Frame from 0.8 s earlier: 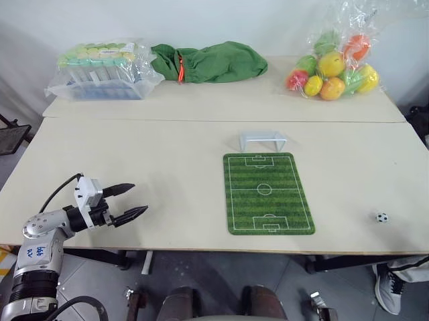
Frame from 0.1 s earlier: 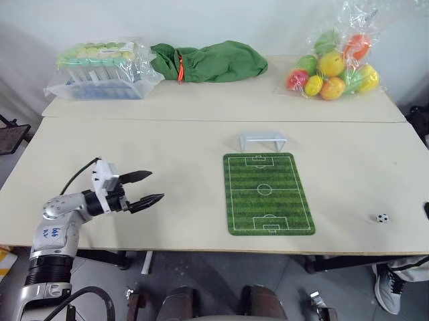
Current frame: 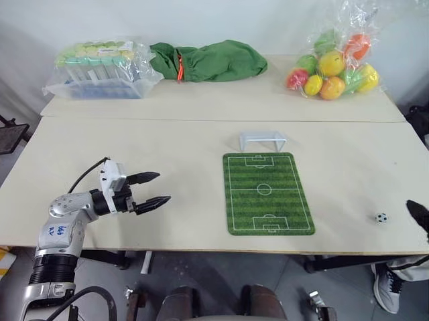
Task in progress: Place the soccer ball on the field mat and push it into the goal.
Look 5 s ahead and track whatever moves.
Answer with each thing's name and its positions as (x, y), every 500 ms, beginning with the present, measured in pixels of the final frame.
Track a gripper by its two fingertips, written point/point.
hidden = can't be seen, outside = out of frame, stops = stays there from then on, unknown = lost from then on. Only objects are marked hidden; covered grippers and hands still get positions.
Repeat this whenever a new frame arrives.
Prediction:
small black-and-white soccer ball: (382, 218) (381, 217) (382, 219) (383, 223) (381, 223) (340, 206) (299, 201) (286, 211) (274, 220) stops
left gripper: (160, 174)/(171, 197) (188, 180)/(192, 211) (186, 184)/(190, 215) (185, 185)/(189, 215) (186, 183)/(190, 214) (188, 186)/(192, 218) (190, 191)/(193, 223) (187, 192)/(191, 225) stops
right gripper: (407, 201)/(428, 194) (358, 221)/(385, 213) (359, 219)/(386, 214) (366, 219)/(382, 217) (368, 218)/(377, 216) (324, 206)/(330, 199) (282, 204)/(283, 194) (271, 216)/(270, 205) (261, 227)/(258, 216) (259, 229)/(256, 218) (260, 234)/(255, 215)

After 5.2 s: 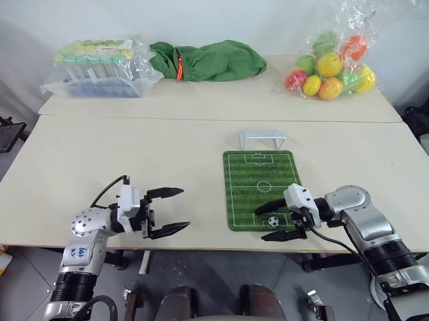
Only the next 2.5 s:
small black-and-white soccer ball: (273, 221) (276, 220) (275, 220) (271, 186) (267, 152) (263, 139)
left gripper: (184, 191)/(190, 223) (186, 191)/(192, 223) (189, 191)/(193, 223) (189, 190)/(193, 222) (180, 181)/(186, 211) (160, 166)/(170, 191)
right gripper: (261, 237)/(254, 213) (261, 226)/(255, 199) (271, 230)/(270, 223) (275, 183)/(275, 180) (299, 164)/(303, 155) (344, 205)/(356, 181)

